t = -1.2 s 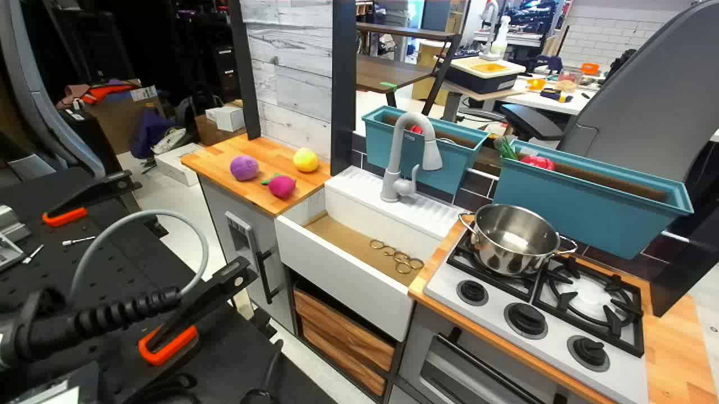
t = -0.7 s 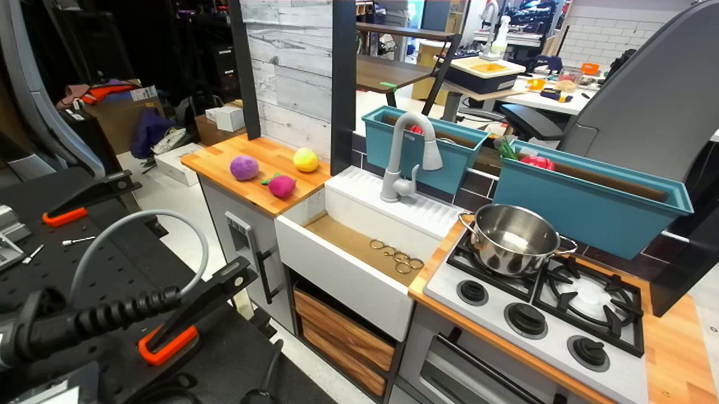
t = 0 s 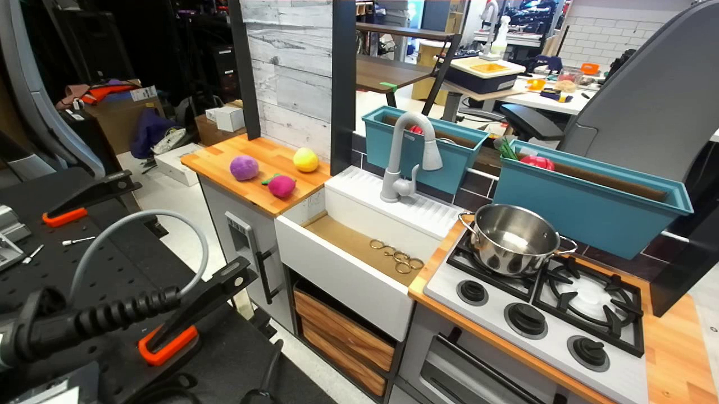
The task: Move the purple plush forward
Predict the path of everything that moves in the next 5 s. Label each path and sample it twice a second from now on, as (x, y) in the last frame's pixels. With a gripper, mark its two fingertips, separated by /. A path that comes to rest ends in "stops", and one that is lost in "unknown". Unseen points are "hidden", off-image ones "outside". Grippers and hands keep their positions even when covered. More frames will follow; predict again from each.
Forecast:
purple plush: (244, 168) (244, 168) (244, 168) (244, 168) (244, 168) (244, 168) (244, 168) (243, 168) (243, 165) (249, 147) (259, 146)
gripper: outside (157, 52)/(129, 42) (181, 102)/(157, 92) (225, 140)/(205, 132) (236, 158)/(217, 148) (240, 162)/(222, 153) (249, 172)/(233, 165) (252, 179)/(239, 173) (248, 176)/(243, 173) (253, 159)/(250, 157) (264, 157)/(261, 156)

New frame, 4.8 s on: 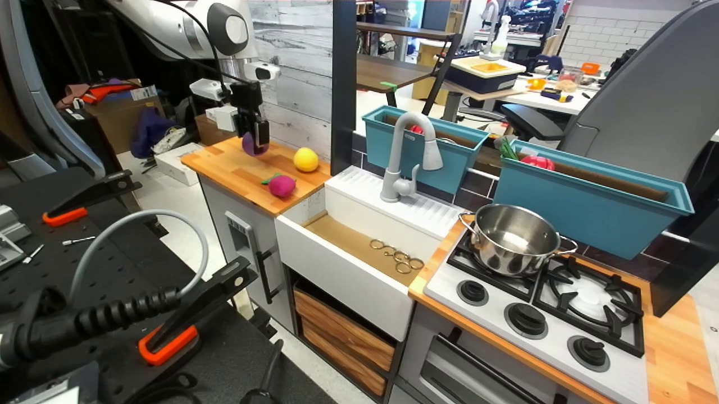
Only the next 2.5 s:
purple plush: (255, 143) (265, 152) stops
gripper: (259, 155)/(256, 154) (270, 164)/(267, 162) (271, 168)/(265, 166) (272, 156)/(258, 151) (259, 144)/(241, 140) (248, 107)/(228, 104)

